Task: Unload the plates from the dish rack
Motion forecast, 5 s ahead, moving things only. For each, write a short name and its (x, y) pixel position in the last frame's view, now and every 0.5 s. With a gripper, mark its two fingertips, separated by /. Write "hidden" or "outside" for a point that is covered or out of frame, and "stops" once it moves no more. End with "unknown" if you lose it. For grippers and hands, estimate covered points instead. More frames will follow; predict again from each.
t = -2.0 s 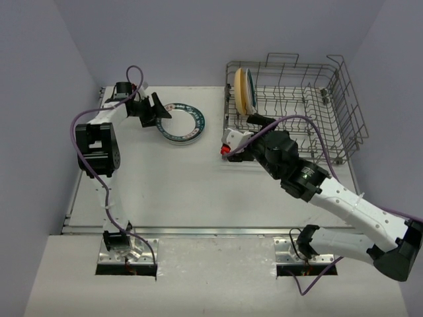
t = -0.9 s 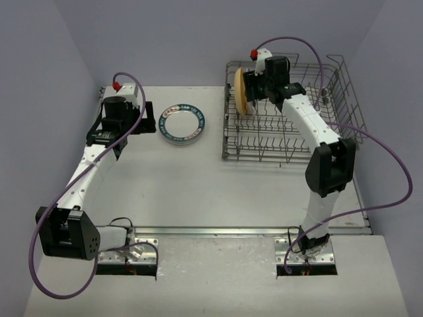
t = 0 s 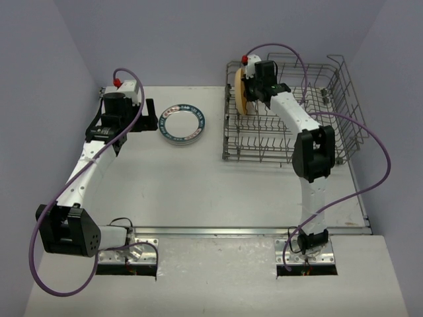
white plate with green and red rim: (250, 92) (269, 63) (257, 99) (238, 146) (229, 154) (222, 162) (193, 136) (179, 116) (178, 118) (182, 122) (182, 122)
robot's left gripper: (134, 119)/(157, 120) (140, 117)/(162, 118) (164, 117)/(178, 124) (183, 135)/(192, 143) (192, 146)/(200, 153) (200, 154)/(201, 154) (171, 133)/(171, 133) (159, 108)/(159, 108) (162, 121)/(165, 119) (143, 117)/(162, 115) (136, 108)/(159, 111)
robot's right gripper: (247, 93)/(247, 93) (263, 63)/(263, 63) (251, 128)/(251, 128) (251, 160)/(251, 160) (243, 165)/(243, 165) (235, 173)/(235, 173) (239, 173)/(233, 163) (230, 152)/(233, 128) (221, 126)/(241, 104) (229, 93)/(251, 88) (237, 85)/(251, 83)

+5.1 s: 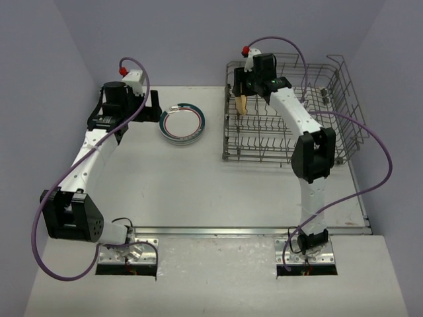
yellow plate: (241, 92) (241, 91) (246, 84) (242, 65) (208, 141) (190, 154) (186, 154) (189, 129) (187, 108) (181, 118) (180, 120)
robot's left gripper: (138, 107)/(161, 111) (140, 114)/(162, 118) (140, 112)/(162, 116) (143, 109)/(165, 112) (133, 110)/(155, 117) (157, 141)/(166, 145) (163, 151)/(164, 152) (168, 129)/(168, 129) (170, 114)/(170, 114) (160, 119)/(173, 115) (138, 96)/(159, 97)
robot's right gripper: (234, 90)/(246, 88) (237, 96)/(240, 95) (244, 84)/(244, 84) (238, 77)/(239, 76) (226, 160)/(225, 158) (212, 160)/(211, 160) (208, 161)/(207, 161) (222, 158)/(211, 145) (246, 150)/(249, 126) (254, 142)/(272, 121) (281, 129)/(306, 124)

